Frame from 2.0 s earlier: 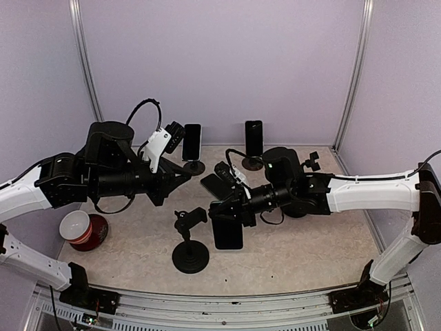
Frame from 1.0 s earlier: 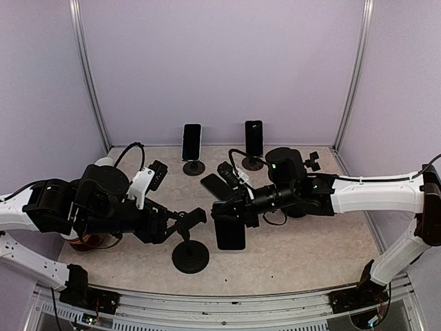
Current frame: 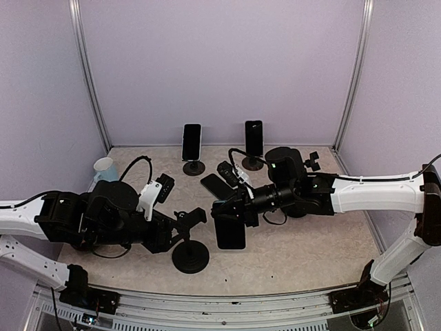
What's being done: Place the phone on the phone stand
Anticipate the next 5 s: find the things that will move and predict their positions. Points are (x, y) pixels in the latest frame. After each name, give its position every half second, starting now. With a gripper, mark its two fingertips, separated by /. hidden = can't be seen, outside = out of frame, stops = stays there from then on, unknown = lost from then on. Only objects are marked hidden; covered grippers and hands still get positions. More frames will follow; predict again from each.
black phone with teal edge: (229, 226) (229, 226) (229, 226) (233, 218) (231, 214) (225, 207) (213, 208) (208, 214) (203, 214) stops
black clamp phone stand: (190, 243) (190, 242) (186, 241) (180, 229) (193, 224) (200, 217) (209, 224) (212, 229) (212, 235) (212, 235) (209, 234)
robot's left gripper: (176, 224)/(188, 231) (181, 226)/(186, 229) (177, 224)/(183, 228) (172, 211)/(177, 216) (187, 203)/(191, 209) (193, 199)/(196, 205) (196, 204)/(198, 210) (195, 204)/(195, 210) (195, 211)/(194, 216) stops
robot's right gripper: (213, 214)/(213, 212) (213, 214)/(213, 212) (213, 214)/(213, 212) (217, 207)/(217, 204) (215, 200)/(214, 197) (208, 194)/(208, 192) (197, 196)/(196, 194) (195, 204)/(193, 202) (189, 203)/(186, 201) (190, 209)/(187, 208) (187, 211)/(185, 209)

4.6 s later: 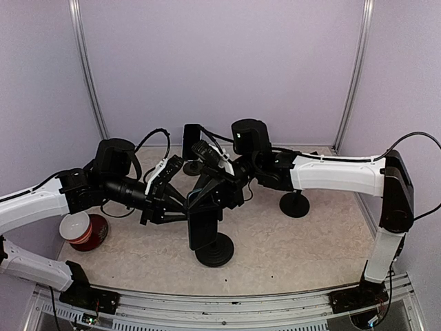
black phone with teal edge: (203, 218) (202, 217) (201, 216) (199, 215) (198, 215) (196, 215) (194, 216) stops
black clamp phone stand: (212, 235) (208, 234) (205, 232) (202, 230) (201, 231) (199, 231) (196, 233) stops
robot's left gripper: (193, 209)/(192, 215) (192, 209)/(192, 215) (190, 206)/(190, 212) (188, 205)/(188, 211) (187, 205)/(188, 210) (185, 205)/(186, 211) (182, 207)/(183, 212) (176, 210)/(177, 216) (172, 209)/(173, 215) (173, 210)/(174, 215) (175, 210)/(177, 214)
robot's right gripper: (190, 210)/(187, 208) (187, 210)/(185, 208) (187, 207)/(185, 205) (187, 207)/(185, 204) (187, 208)/(185, 206) (187, 208)/(185, 206) (185, 210)/(183, 208) (184, 208)/(183, 207) (180, 204)/(179, 203) stops

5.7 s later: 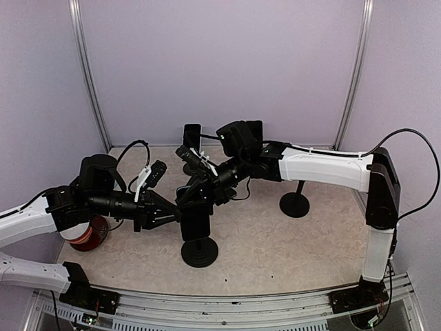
black phone with teal edge: (194, 213) (200, 210) (203, 209) (207, 207) (208, 207) (209, 207) (209, 208) (209, 208) (209, 208) (209, 208) hidden
black clamp phone stand: (198, 235) (203, 232) (206, 230) (209, 228) stops
robot's left gripper: (178, 210)/(179, 214) (173, 197)/(176, 208) (160, 186)/(166, 206) (156, 182)/(165, 201) (152, 179)/(165, 197) (159, 176)/(180, 191) (173, 175)/(204, 185) (185, 181)/(224, 187) (186, 190)/(225, 195) (191, 192)/(230, 194) (191, 194)/(222, 194)
robot's right gripper: (180, 204)/(179, 203) (185, 201)/(185, 200) (189, 201)/(189, 199) (193, 197)/(193, 192) (194, 194)/(199, 181) (217, 173)/(230, 159) (254, 164)/(272, 156) (255, 162)/(274, 155) (253, 162)/(272, 155) (252, 164)/(270, 157) (250, 169)/(268, 162)

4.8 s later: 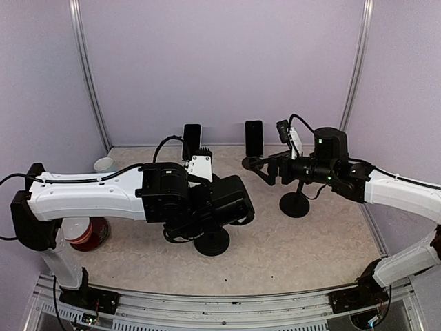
black phone with teal edge: hidden hidden (196, 197) (170, 165) (159, 156) (148, 148) (136, 139) (135, 136) (134, 134) stops
black clamp phone stand: (211, 227) (211, 227) (199, 219) (179, 185) (167, 176) (156, 168) (145, 160) (143, 157) (142, 154) (141, 152) (141, 151)
robot's left gripper: (188, 194)/(225, 195) (192, 193)/(221, 194) (186, 184)/(214, 187) (155, 149)/(181, 149) (141, 135)/(165, 136) (131, 126)/(153, 127) (124, 123)/(145, 122) (126, 119)/(146, 118) (124, 123)/(142, 121) stops
robot's right gripper: (251, 166)/(269, 159) (250, 168)/(268, 161) (249, 170)/(266, 163) (246, 174)/(262, 166) (241, 188)/(253, 176) (236, 198)/(246, 183) (237, 202)/(247, 185) (239, 203)/(249, 186) stops

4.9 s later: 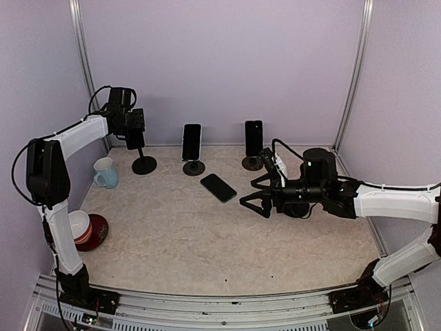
robot's left gripper: (123, 121)/(140, 118) (120, 110)/(143, 105) (113, 100)/(137, 89) (123, 120)/(149, 110) (136, 149)/(162, 144) (145, 171)/(169, 175) (149, 191)/(169, 201) stops
robot's right gripper: (240, 202)/(251, 185) (240, 202)/(251, 185) (239, 203)/(250, 185) (232, 192)/(243, 177) (226, 178)/(241, 166) (250, 155)/(272, 149) (304, 135)/(321, 138) (313, 149)/(325, 150) (315, 155)/(326, 154) (310, 158)/(317, 157) (309, 156)/(316, 154)

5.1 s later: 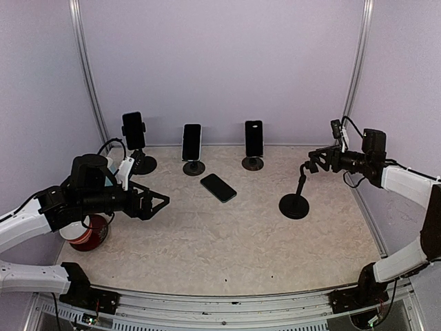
black clamp phone stand: (298, 190) (295, 190) (293, 190) (286, 187) (269, 180) (266, 180) (266, 180) (267, 181) stops
robot's right gripper: (310, 155)/(316, 152) (311, 156)/(315, 154) (313, 157)/(314, 157) (304, 150)/(305, 150) (278, 139)/(279, 139) (276, 145)/(278, 145) (278, 146)/(280, 146) (280, 136)/(292, 137) (259, 115)/(281, 114) (212, 134)/(235, 126) (197, 160)/(222, 150)

